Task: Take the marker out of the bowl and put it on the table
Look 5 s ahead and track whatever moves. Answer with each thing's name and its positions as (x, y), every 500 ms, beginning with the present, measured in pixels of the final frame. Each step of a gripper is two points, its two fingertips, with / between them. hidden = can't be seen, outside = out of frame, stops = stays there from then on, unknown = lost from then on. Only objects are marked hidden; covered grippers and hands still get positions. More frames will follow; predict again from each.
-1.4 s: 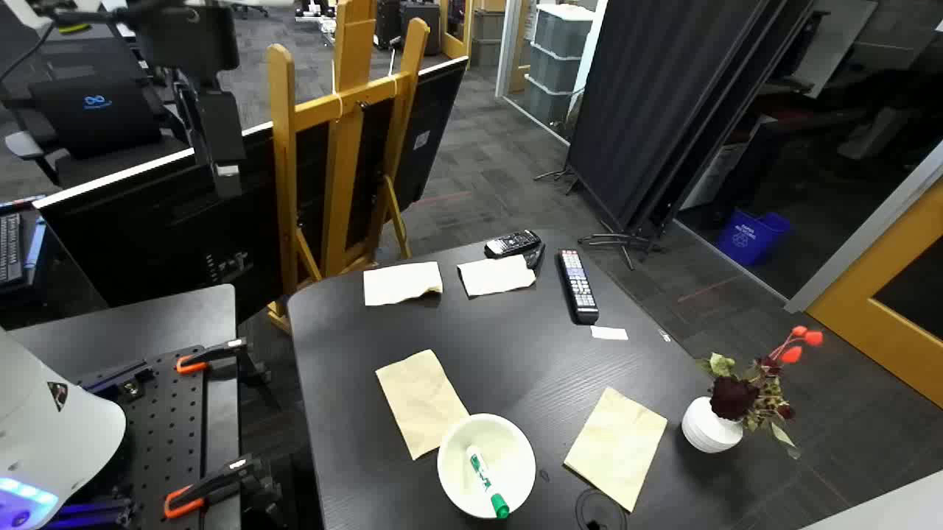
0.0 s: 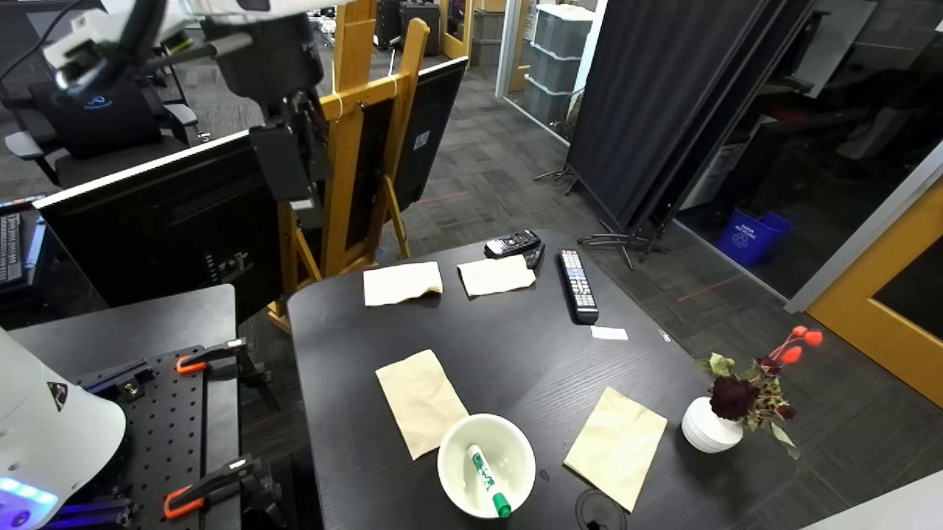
gripper: (320, 222)/(326, 178) (381, 292)/(410, 234) (400, 376)/(454, 320) (404, 411)/(466, 361) (404, 425)/(469, 380) (433, 452)/(498, 418) (451, 482)/(494, 460) (467, 486)/(501, 467) (471, 484)/(505, 464) (467, 501)/(499, 482) (482, 493)/(494, 487)

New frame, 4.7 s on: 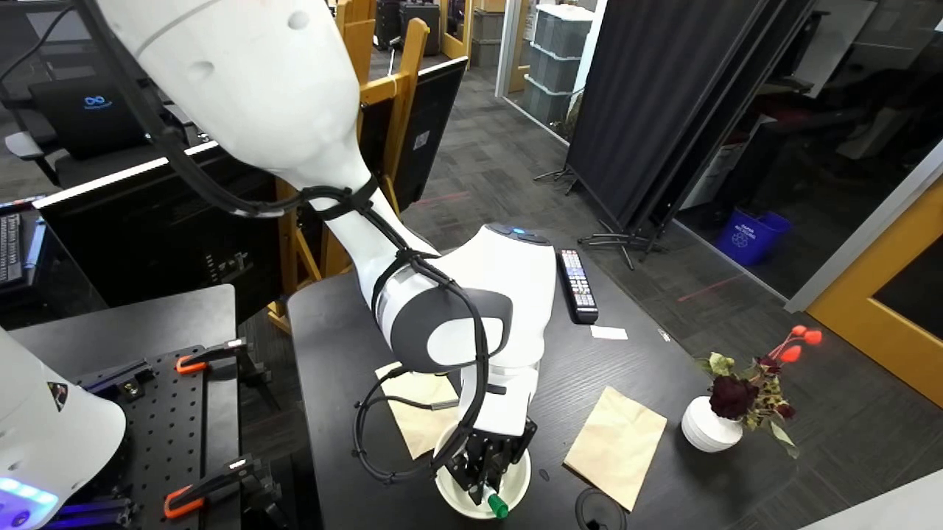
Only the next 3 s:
green-capped white marker: (486, 486) (493, 443) (500, 401) (507, 359) (512, 343) (519, 353) (520, 362)
gripper: (476, 499)/(494, 488) (487, 485)/(498, 479) (505, 439)/(516, 432) (507, 367)/(517, 360) (515, 349)/(524, 343) (522, 361)/(530, 356) (522, 373)/(530, 367)

